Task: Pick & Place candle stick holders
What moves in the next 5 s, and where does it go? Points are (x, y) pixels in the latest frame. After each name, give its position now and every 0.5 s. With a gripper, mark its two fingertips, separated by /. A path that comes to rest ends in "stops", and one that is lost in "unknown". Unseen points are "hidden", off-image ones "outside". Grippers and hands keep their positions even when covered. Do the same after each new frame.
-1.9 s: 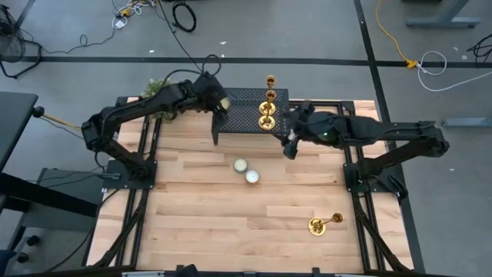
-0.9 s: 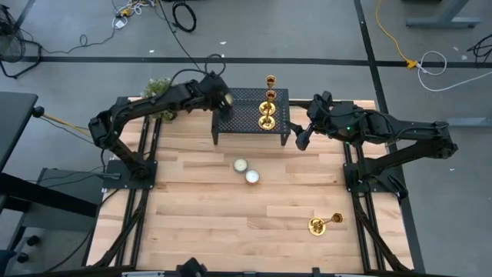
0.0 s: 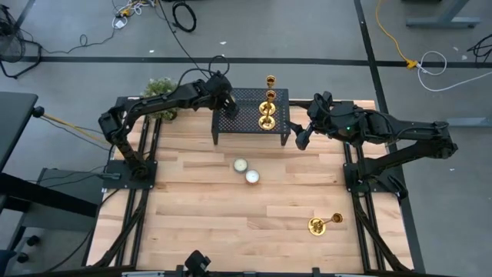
robot's left gripper: (224, 98)/(235, 107) (225, 99)/(236, 109) (225, 98)/(236, 109) (230, 82)/(241, 94) (237, 91)/(245, 99) (232, 103)/(237, 109) (233, 118)/(236, 126) (228, 111)/(229, 118) (228, 113)/(228, 114) stops

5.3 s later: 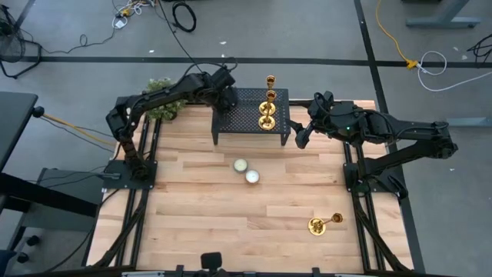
robot's left gripper: (230, 110)/(230, 110) (229, 105)/(229, 105) (229, 101)/(229, 101) (236, 106)/(236, 106) (243, 134)/(243, 134) (243, 150)/(242, 150) (241, 158)/(239, 162) (243, 152)/(237, 165) (243, 153)/(237, 168) (239, 154)/(234, 169) (233, 153)/(230, 168)

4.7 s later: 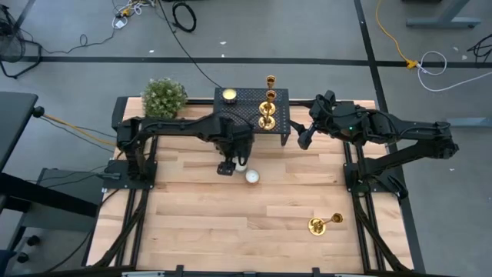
pale candle in grey-green tin: (241, 165) (241, 165) (241, 165) (241, 165) (241, 165) (240, 165) (240, 165) (241, 164) (247, 159) (253, 149) (248, 137)
robot's left gripper: (237, 152)/(233, 167) (235, 151)/(233, 167) (237, 151)/(234, 167) (243, 154)/(237, 172) (243, 158)/(237, 175) (243, 157)/(238, 174) (242, 159)/(238, 173) (242, 158)/(238, 172) (249, 151)/(245, 166) (256, 143)/(253, 159) (250, 129)/(248, 145)

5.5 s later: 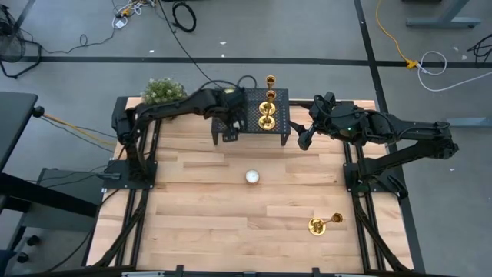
pale candle in grey-green tin: (236, 122) (232, 117) (228, 111) (225, 108) (225, 109) (225, 109) hidden (224, 109) stops
robot's left gripper: (234, 114)/(235, 130) (223, 103)/(227, 117) (222, 102)/(226, 116) (220, 100)/(225, 114) (221, 102)/(227, 118) (219, 97)/(225, 113) (236, 120)/(236, 138) (251, 139)/(246, 158) (257, 163)/(250, 181) (258, 169)/(251, 185) (258, 168)/(251, 185)

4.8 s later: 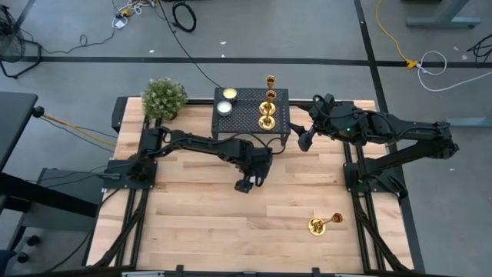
white candle in orange tin: (252, 177) (252, 177) (252, 177) hidden hidden hidden hidden hidden hidden (226, 121) (226, 121)
robot's left gripper: (258, 168)/(251, 185) (258, 170)/(252, 186) (255, 171)/(249, 186) (255, 172)/(248, 186) (254, 163)/(248, 177) (255, 148)/(252, 163) (248, 141)/(246, 156) (234, 131)/(234, 146) (217, 121)/(225, 134) (217, 116)/(227, 127) (218, 116)/(229, 127)

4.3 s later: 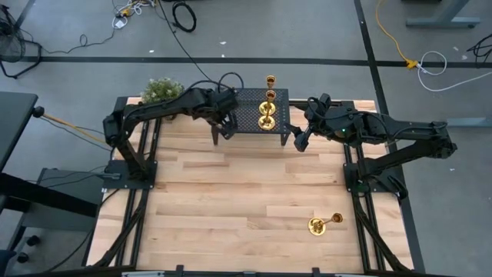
robot's left gripper: (218, 116)/(227, 128) (220, 117)/(230, 128) (218, 115)/(229, 125) (220, 115)/(230, 125) (219, 116)/(232, 126) (215, 96)/(228, 109) (206, 84)/(220, 92) (204, 82)/(213, 86) (208, 83)/(210, 84) (211, 86)/(211, 86) (216, 98)/(216, 98)

